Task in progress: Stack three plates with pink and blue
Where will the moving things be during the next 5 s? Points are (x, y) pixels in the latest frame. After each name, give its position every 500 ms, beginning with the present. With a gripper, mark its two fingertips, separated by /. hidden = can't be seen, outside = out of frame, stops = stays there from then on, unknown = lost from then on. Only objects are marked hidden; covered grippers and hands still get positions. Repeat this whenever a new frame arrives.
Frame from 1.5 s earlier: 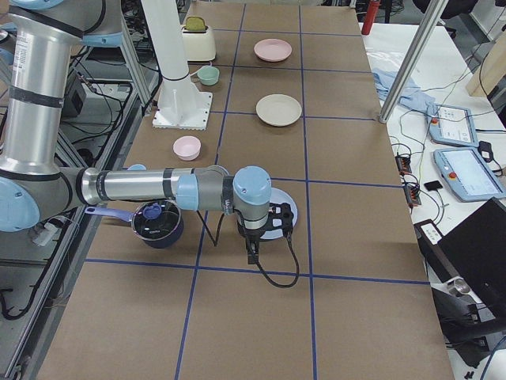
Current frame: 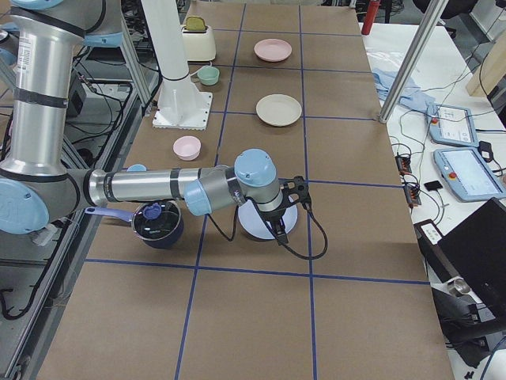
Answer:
pink plate: (273, 50) (273, 50) (273, 50) (272, 51) (271, 52) (270, 53) (271, 53) (272, 61) (272, 84) (272, 103) (274, 106)
robot's left gripper: outside/(289, 2) (284, 21)/(276, 26) (279, 35)/(274, 40) (276, 45)/(273, 50) (273, 50)/(271, 53) (273, 51)/(272, 52) (274, 48)/(274, 48) (279, 52)/(278, 52) (274, 81)/(274, 81) (274, 95)/(274, 96) (275, 98)/(275, 98)

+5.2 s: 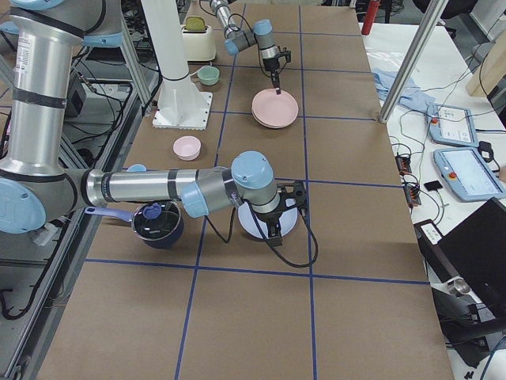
light blue plate: (268, 213) (268, 213) (268, 213) (268, 213) (268, 213) (268, 213) (267, 211) (265, 207) (263, 202) (274, 169) (290, 126)
robot's left gripper: (276, 99)/(276, 99) (278, 100)/(278, 101) (279, 88)/(277, 93) (285, 59)/(279, 65) (297, 25)/(286, 31) (298, 16)/(287, 23) stops
robot's right gripper: (275, 213)/(279, 240) (276, 213)/(280, 240) (276, 212)/(279, 238) (267, 210)/(268, 236) (254, 220)/(253, 243) (259, 226)/(258, 243) (262, 228)/(261, 242) (259, 233)/(259, 240) (262, 229)/(262, 230) (281, 185)/(281, 186) (291, 143)/(290, 144)

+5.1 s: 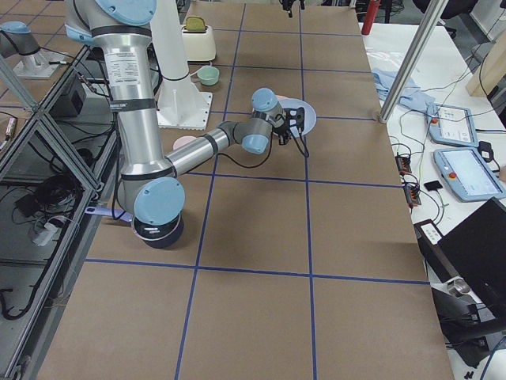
light blue plate: (293, 118) (285, 113) (278, 107) stops
robot's left gripper: (298, 18)/(287, 25) (298, 18)/(287, 25) (298, 18)/(287, 25) (298, 19)/(287, 25) (298, 19)/(287, 26) (295, 17)/(286, 24) outside/(293, 5) outside outside outside outside/(273, 2)
robot's right gripper: (289, 138)/(289, 139) (280, 121)/(279, 122) (272, 119)/(272, 120) (275, 117)/(274, 123) (286, 110)/(283, 124) (305, 115)/(304, 131) (310, 150)/(315, 170) (279, 213)/(281, 239) (262, 238)/(262, 266) stops

